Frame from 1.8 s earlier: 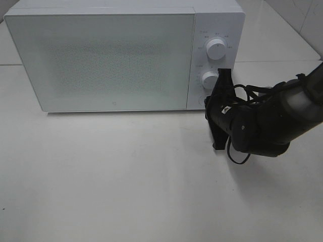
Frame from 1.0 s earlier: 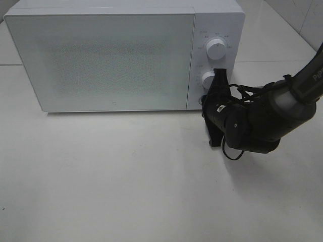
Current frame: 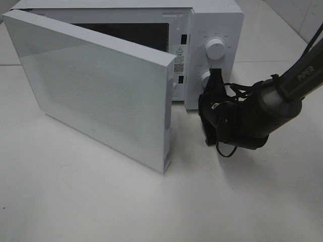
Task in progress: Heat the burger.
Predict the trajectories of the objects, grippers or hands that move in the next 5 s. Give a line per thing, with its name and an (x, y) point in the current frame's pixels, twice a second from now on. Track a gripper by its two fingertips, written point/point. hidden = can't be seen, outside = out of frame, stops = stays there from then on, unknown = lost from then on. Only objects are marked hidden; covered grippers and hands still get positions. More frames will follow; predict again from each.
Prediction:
white microwave door: (91, 88) (65, 111) (57, 114) stops
right gripper: (203, 97)/(203, 100) (203, 97)/(203, 100) (208, 99)/(208, 102) (201, 105)/(203, 108) (203, 120)/(206, 123) (212, 145)/(216, 148) (214, 143)/(222, 150) (216, 122)/(250, 129) (223, 109)/(267, 116) (228, 102)/(273, 105) (205, 98)/(241, 102)

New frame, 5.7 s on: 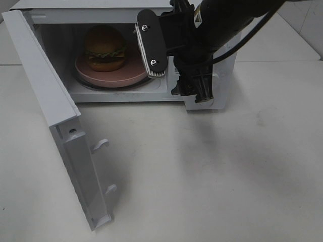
burger: (104, 48) (104, 48) (104, 48) (104, 48) (106, 48) (116, 45) (122, 44) (113, 46) (105, 53) (110, 59) (114, 65)
pink plate: (115, 65) (115, 65) (115, 65) (115, 65) (116, 65) (123, 63) (126, 62) (118, 65) (114, 73) (119, 78) (124, 84)
right gripper: (173, 93)/(197, 97) (156, 94)/(175, 99) (141, 94)/(157, 99) (128, 89)/(140, 96) (126, 82)/(135, 92) (129, 79)/(134, 87) (132, 77)/(134, 84) (133, 80)/(134, 86) (138, 85)/(139, 91) (146, 92)/(147, 97) (154, 98)/(155, 103)

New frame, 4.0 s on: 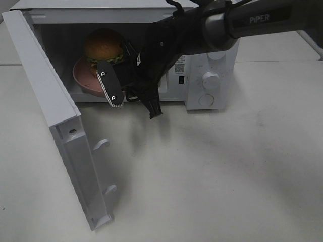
burger: (105, 53) (110, 59) (114, 65) (133, 71) (154, 80) (184, 85) (233, 70) (279, 63) hidden hidden hidden
pink plate: (114, 73) (119, 78) (124, 84) (144, 92) (167, 105) (202, 114) (251, 104) (293, 97) (314, 96) hidden hidden
right gripper: (138, 85)/(139, 91) (146, 92)/(147, 97) (154, 98)/(155, 103) (171, 110)/(172, 115) (191, 129)/(194, 135) (232, 145)/(238, 154) (278, 138)/(283, 149) (309, 128)/(312, 140) (319, 124)/(320, 134) (322, 138)/(322, 147) (322, 164)/(322, 172)

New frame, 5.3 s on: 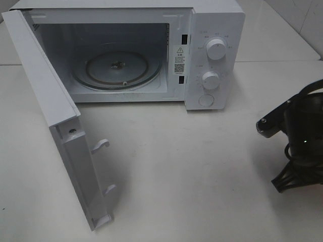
right gripper: (322, 175)/(322, 183) (321, 176)/(321, 186) (312, 171)/(311, 187) (300, 160)/(299, 174) (289, 155)/(301, 162) (316, 145)/(322, 156) outside outside outside outside outside

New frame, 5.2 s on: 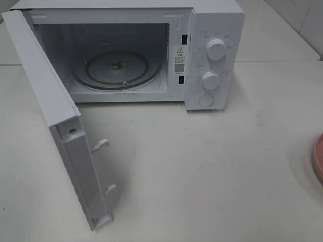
white microwave door: (57, 114) (57, 114) (57, 114) (57, 114) (57, 114) (57, 114) (57, 114) (81, 99) (89, 87) (97, 75) (105, 64)
left gripper: outside outside outside outside outside outside (24, 87)/(23, 127) (64, 87)/(72, 121) (88, 78)/(105, 103) (112, 69)/(139, 84) (135, 59)/(172, 66)

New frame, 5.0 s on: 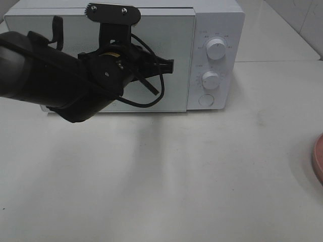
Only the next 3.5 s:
left gripper: (135, 59)/(172, 66) (141, 67)/(176, 73) (146, 75)/(180, 80) (151, 129)/(188, 135) (65, 133)/(106, 144) (0, 98)/(10, 108) outside outside

